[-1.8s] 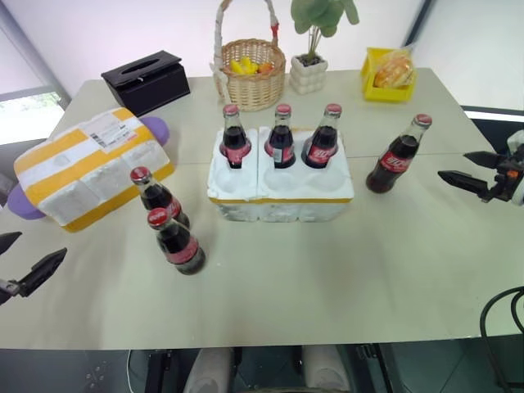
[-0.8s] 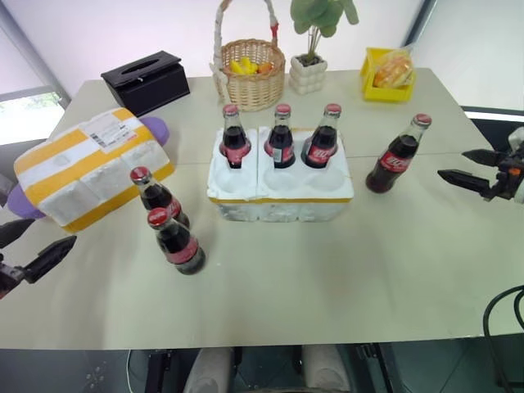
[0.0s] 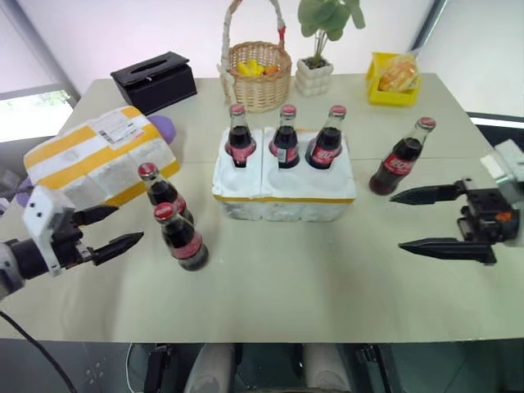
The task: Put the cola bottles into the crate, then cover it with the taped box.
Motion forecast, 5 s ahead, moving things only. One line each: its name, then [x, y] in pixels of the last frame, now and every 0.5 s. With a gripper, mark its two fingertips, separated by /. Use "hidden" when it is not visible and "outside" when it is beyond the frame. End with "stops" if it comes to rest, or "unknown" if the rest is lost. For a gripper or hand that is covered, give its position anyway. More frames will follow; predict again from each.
glass cola bottle: [167, 196] [174, 193] [174, 192] [175, 192] [164, 188] [163, 137] [190, 109] [218, 116] [237, 138] [241, 160] [240, 166]
glass cola bottle: [400, 160] [409, 163] [409, 163] [409, 163] [409, 163] [409, 163] [411, 163] [411, 163] [410, 163] stops
left gripper: [119, 208]/[144, 233] [151, 201]/[175, 225] [167, 196]/[188, 219] [178, 194]/[193, 215] [173, 193]/[185, 213] [180, 148]/[195, 170] [207, 122]/[221, 145] [230, 127]/[242, 150] [244, 145]/[254, 170] [246, 145]/[250, 175] [213, 135]/[220, 168]
right gripper: [389, 199]/[398, 245] [379, 205]/[390, 251] [387, 206]/[400, 256] [392, 208]/[406, 260] [392, 208]/[405, 260] [384, 212]/[396, 264] [387, 224]/[394, 276] [383, 217]/[384, 266] [375, 204]/[372, 248] [373, 203]/[370, 246] [371, 201]/[369, 244]

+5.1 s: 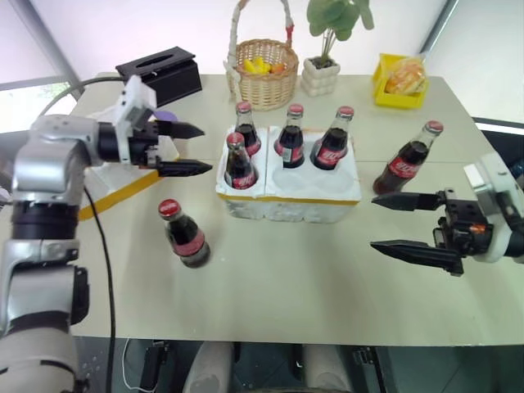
glass cola bottle: [186, 234] [187, 233] [188, 234] [192, 229] [200, 215] [223, 193] [281, 168] [284, 158] [297, 140] [313, 134] [323, 132]
left gripper: [205, 133]/[213, 167] [153, 183]/[169, 218] [155, 216]/[173, 253] [184, 219]/[200, 256] [208, 205]/[220, 237] [241, 185]/[253, 215] [293, 160]/[302, 190] [296, 151]/[304, 180] [309, 135]/[321, 160] [324, 123]/[342, 145] [332, 120]/[351, 138]
right gripper: [371, 201]/[369, 243] [376, 196]/[376, 237] [377, 193]/[378, 233] [377, 192]/[379, 233] [376, 192]/[377, 233] [373, 192]/[374, 234] [371, 198]/[371, 240] [371, 197]/[369, 238] [369, 195]/[367, 235] stops

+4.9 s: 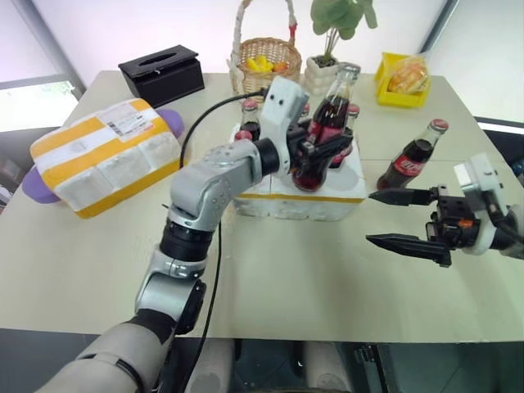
glass cola bottle: [245, 164] [245, 164] [245, 164] [244, 163] [243, 162] [244, 163] [240, 163] [237, 164] [235, 164] stops
glass cola bottle: [325, 131] [317, 135] [309, 140] [303, 152] [295, 165] [295, 165] [290, 165] [287, 165] [285, 165] stops
glass cola bottle: [410, 160] [410, 160] [410, 160] [410, 160] [409, 160] [407, 160] [402, 159] [399, 158] [397, 158] [395, 157] [384, 154]
white foam box with yellow tape: [107, 158] [107, 158] [107, 158] [107, 158] [107, 158] [106, 158] [102, 160] [99, 162] [97, 163] stops
left gripper: [335, 120]/[354, 138] [320, 124]/[340, 142] [307, 130]/[328, 147] [293, 134]/[323, 153] [281, 113]/[326, 136] [282, 54]/[329, 74] [218, 97]/[240, 125] [186, 138]/[195, 171] [190, 138]/[201, 173] [195, 139]/[206, 174] [197, 139]/[209, 176]
right gripper: [368, 196]/[365, 237] [369, 193]/[365, 233] [372, 187]/[366, 226] [373, 180]/[366, 217] [371, 177]/[364, 214] [370, 174]/[363, 209] [412, 166]/[395, 192] [428, 161]/[406, 178] [411, 156]/[392, 171] [395, 152]/[378, 163] [378, 147]/[363, 160]

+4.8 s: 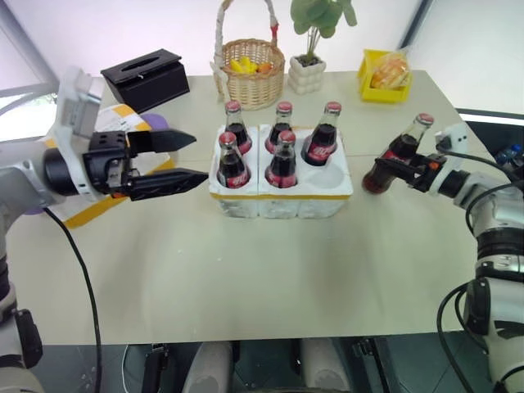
glass cola bottle: [395, 156] [366, 151] [337, 145] [327, 165] [326, 165] [324, 165] [330, 165] stops
white foam box with yellow tape: [94, 165] [93, 165] [93, 165] [92, 166] [90, 166] [88, 166] [92, 162] [92, 162] [108, 156] [175, 129] [242, 101]
left gripper: [196, 139]/[209, 175] [198, 139]/[210, 176] [199, 139]/[212, 177] [187, 140]/[204, 176] [121, 146]/[155, 176] [29, 190]/[74, 216] [20, 201]/[40, 223] [36, 187]/[53, 207] [51, 177]/[64, 193] [101, 135]/[112, 152] [152, 93]/[160, 110]
right gripper: [390, 149]/[374, 160] [361, 144]/[346, 161] [332, 139]/[317, 163] [325, 148]/[316, 180] [357, 134]/[348, 168] [395, 116]/[392, 154] [380, 132]/[383, 177] [380, 131]/[383, 175] [381, 132]/[383, 176] [393, 139]/[391, 177] [404, 145]/[398, 179]

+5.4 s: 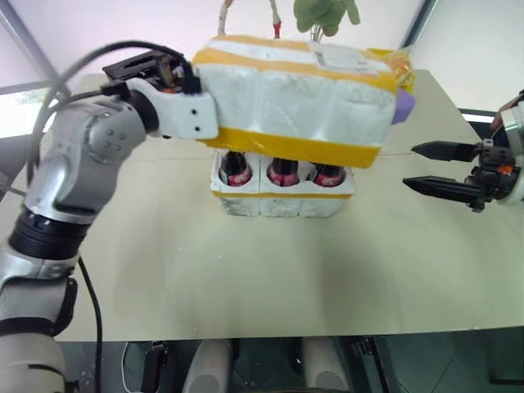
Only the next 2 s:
white foam box with yellow tape: [292, 101] [301, 120] [298, 129] [288, 136] [287, 137]
left gripper: [197, 81]/[202, 97] [214, 111]/[217, 126] [212, 115]/[215, 131] [197, 125]/[198, 146] [192, 125]/[189, 153]
right gripper: [411, 148]/[402, 180] [406, 147]/[396, 177] [402, 146]/[392, 176] [403, 142]/[394, 172] [402, 139]/[394, 169]

